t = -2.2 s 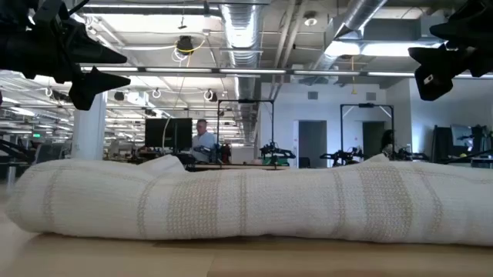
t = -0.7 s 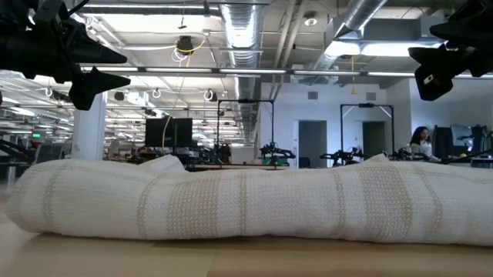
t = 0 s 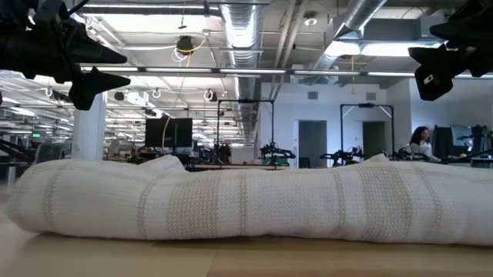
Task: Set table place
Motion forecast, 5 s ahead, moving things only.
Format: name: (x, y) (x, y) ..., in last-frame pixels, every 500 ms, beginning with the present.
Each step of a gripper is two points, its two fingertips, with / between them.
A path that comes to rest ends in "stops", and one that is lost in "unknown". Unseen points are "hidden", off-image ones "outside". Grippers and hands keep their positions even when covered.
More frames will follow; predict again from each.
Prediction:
robot's left gripper: (130, 82)/(126, 64) (131, 78)/(125, 69) (131, 77)/(125, 67) (131, 78)/(126, 67) (131, 79)/(128, 69) (131, 81)/(130, 72) stops
robot's right gripper: (434, 32)/(411, 52) (430, 37)/(408, 51) (430, 38)/(408, 51) (425, 31)/(405, 47) outside/(397, 9) outside/(402, 6) (406, 28)/(419, 35) (350, 25)/(358, 31) (353, 55)/(364, 55) (355, 71)/(366, 68) (353, 79)/(369, 73)

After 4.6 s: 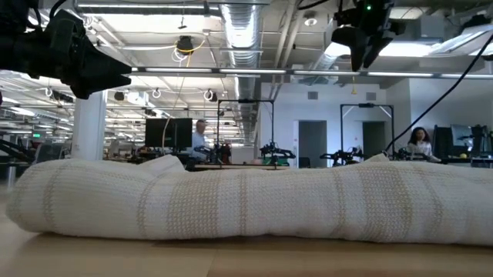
beige plate: hidden hidden hidden hidden hidden hidden hidden hidden hidden (305, 115) (280, 115)
robot's right gripper: (354, 73)/(365, 69) (354, 81)/(370, 74) (363, 89)/(383, 84) (369, 118)/(389, 115) (390, 150)/(414, 145) (419, 169)/(449, 161) (407, 181)/(437, 179) (415, 181)/(432, 180) (419, 180)/(419, 180) (374, 139)/(374, 139) (327, 105)/(328, 105)

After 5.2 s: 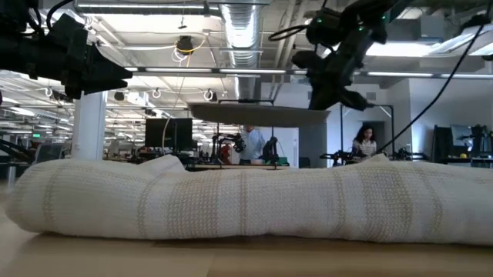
beige plate: (259, 115) (258, 156) (255, 173) stops
robot's right gripper: (308, 117)/(308, 118) (306, 156)/(306, 157) (312, 174)/(316, 176) (307, 172)/(316, 176) (298, 147)/(308, 152) (290, 82)/(297, 89) (373, 16)/(380, 26) (470, 4)/(462, 19) outside outside outside

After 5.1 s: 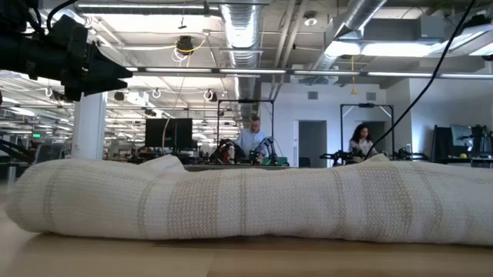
dark gray bowl: hidden hidden (491, 85) (395, 52) (293, 72) (266, 122) (261, 141) (260, 149) stops
robot's right gripper: outside outside outside (404, 82)/(404, 83) (306, 86)/(307, 86) (279, 128)/(279, 128) (275, 136)/(276, 136) (276, 155)/(276, 155) stops

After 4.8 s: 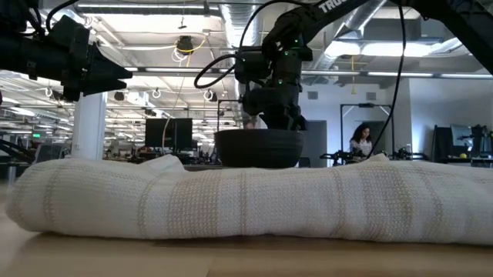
robot's left gripper: (126, 87)/(131, 78) (126, 87)/(131, 78) (126, 87)/(131, 78) (126, 87)/(131, 78) (126, 87)/(131, 78) (126, 87)/(131, 78) (126, 87)/(131, 78) (124, 89)/(130, 77) (132, 99)/(145, 91) (147, 126)/(162, 125) (160, 159)/(175, 159)
robot's right gripper: (275, 155)/(278, 157) (275, 154)/(277, 156) (273, 153)/(275, 155) (273, 153)/(275, 155) (269, 150)/(277, 156) (268, 140)/(275, 147) (248, 76)/(255, 87) (264, 24)/(269, 39) (297, 19)/(304, 31) (315, 22)/(322, 32) (345, 44)/(353, 59)

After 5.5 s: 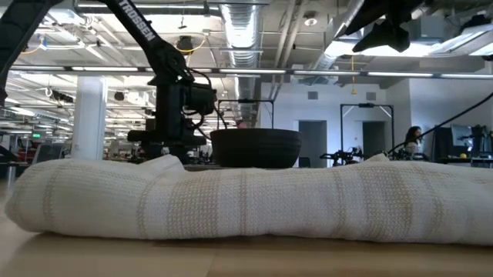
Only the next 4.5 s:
pink-handled utensil: hidden hidden hidden hidden (192, 129) (220, 47) (223, 58) (226, 67) stops
robot's left gripper: (157, 172)/(172, 175) (158, 178)/(170, 180) (164, 179)/(166, 179) (171, 177)/(173, 177) (204, 125)/(206, 124) (225, 46)/(226, 44) (227, 52)/(228, 51) (232, 65)/(234, 64) stops
robot's right gripper: (346, 34)/(353, 51) (347, 34)/(352, 51) (346, 34)/(352, 51) (344, 36)/(351, 53) (332, 52)/(340, 67) outside/(287, 15) (261, 13)/(267, 31) (235, 8)/(244, 24) (236, 20)/(246, 31) (244, 38)/(255, 46)

